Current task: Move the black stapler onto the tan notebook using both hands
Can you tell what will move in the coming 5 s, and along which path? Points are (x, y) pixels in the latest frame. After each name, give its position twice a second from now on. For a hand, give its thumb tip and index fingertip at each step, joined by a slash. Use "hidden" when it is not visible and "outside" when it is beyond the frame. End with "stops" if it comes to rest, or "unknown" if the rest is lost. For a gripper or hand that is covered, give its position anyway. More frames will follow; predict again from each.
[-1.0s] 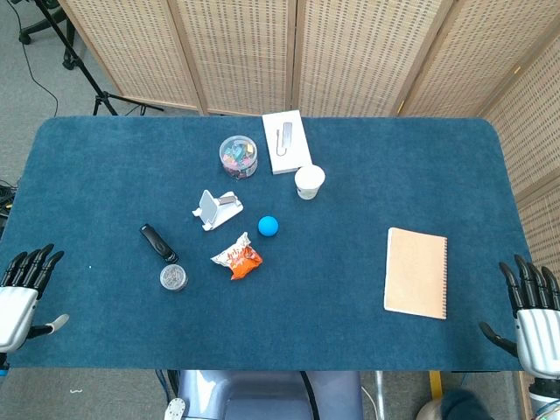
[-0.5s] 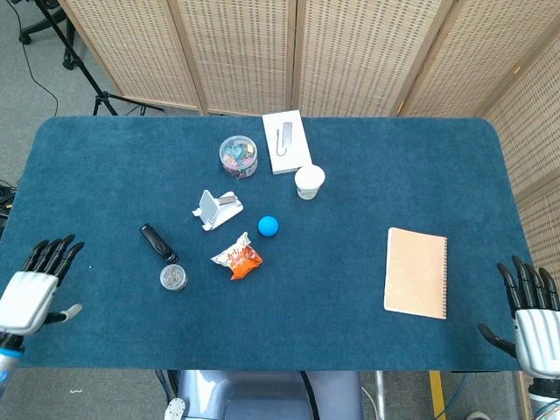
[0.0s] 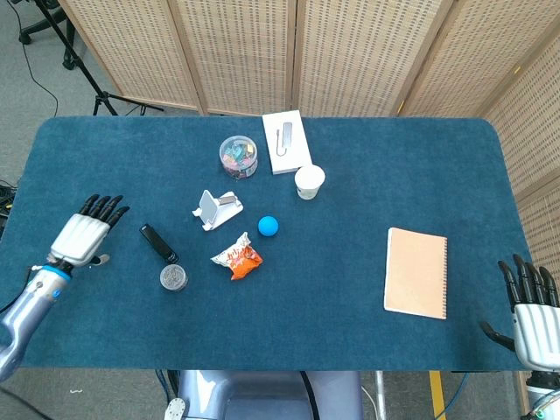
black stapler: (158, 243) (158, 243) (158, 243) (180, 247) (252, 294) (280, 296) (281, 291) stops
left robot hand: (109, 257)/(129, 207) (140, 251)/(162, 211) (150, 248)/(165, 220) (167, 251)/(185, 228) (243, 288)/(264, 279) (273, 296)/(299, 283) (274, 289)/(309, 265) (185, 273)/(209, 225) (104, 293)/(103, 229) (86, 300)/(82, 236) (87, 299)/(83, 234)
right robot hand: (481, 322)/(500, 262) (481, 321)/(500, 261) (480, 322)/(500, 261) (478, 323)/(497, 262) (477, 324)/(494, 263) (477, 324)/(493, 263) (475, 327)/(490, 264) (450, 327)/(443, 268) (386, 316)/(358, 290) (312, 320)/(287, 316) (282, 310)/(263, 309)

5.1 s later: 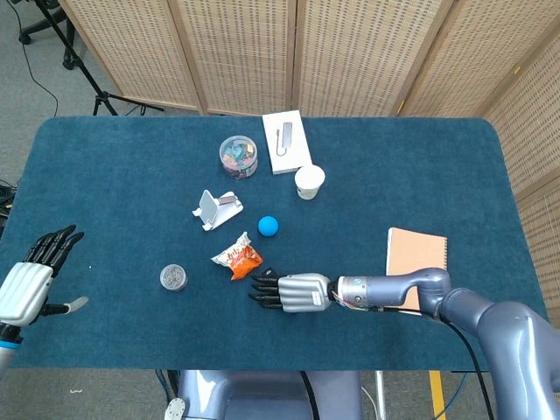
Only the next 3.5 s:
black stapler: (281, 290) (282, 291) (309, 265) (357, 252) (408, 261) (417, 265) stops
left robot hand: (87, 298)/(84, 234) (87, 297)/(83, 232) (91, 300)/(91, 235) (97, 305)/(99, 240) (102, 309)/(107, 244) (102, 309)/(107, 245) (100, 308)/(103, 243) (88, 301)/(87, 237)
right robot hand: (278, 307)/(260, 305) (285, 310)/(267, 301) (314, 286)/(296, 271) (361, 270)/(342, 253) (412, 273)/(393, 254) (421, 276)/(400, 253) (422, 280)/(400, 240) (431, 294)/(419, 241)

